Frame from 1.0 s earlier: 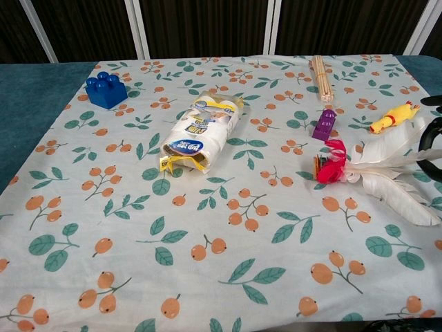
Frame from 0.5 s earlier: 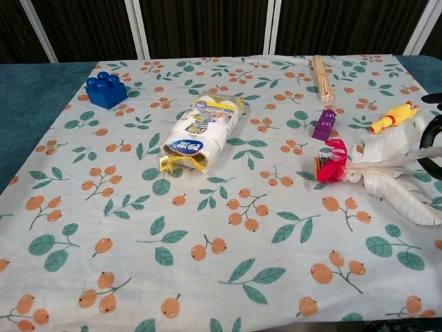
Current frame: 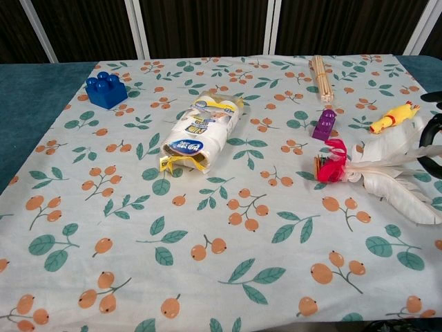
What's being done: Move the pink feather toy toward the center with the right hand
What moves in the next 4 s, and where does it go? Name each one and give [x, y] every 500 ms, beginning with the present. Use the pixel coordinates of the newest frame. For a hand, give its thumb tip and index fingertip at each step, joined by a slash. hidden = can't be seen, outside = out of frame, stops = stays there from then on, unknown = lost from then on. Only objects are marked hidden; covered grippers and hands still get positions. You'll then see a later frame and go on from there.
pink and white feather toy: [381, 168] [381, 166] [372, 150] [351, 134] [327, 132] [316, 134] stops
right robot hand: [419, 157]/[422, 146] [419, 154]/[421, 144] [407, 137]/[408, 125] [374, 114]/[373, 101] [346, 120]/[332, 102] [344, 122]/[315, 47] [373, 102]/[347, 18] outside outside

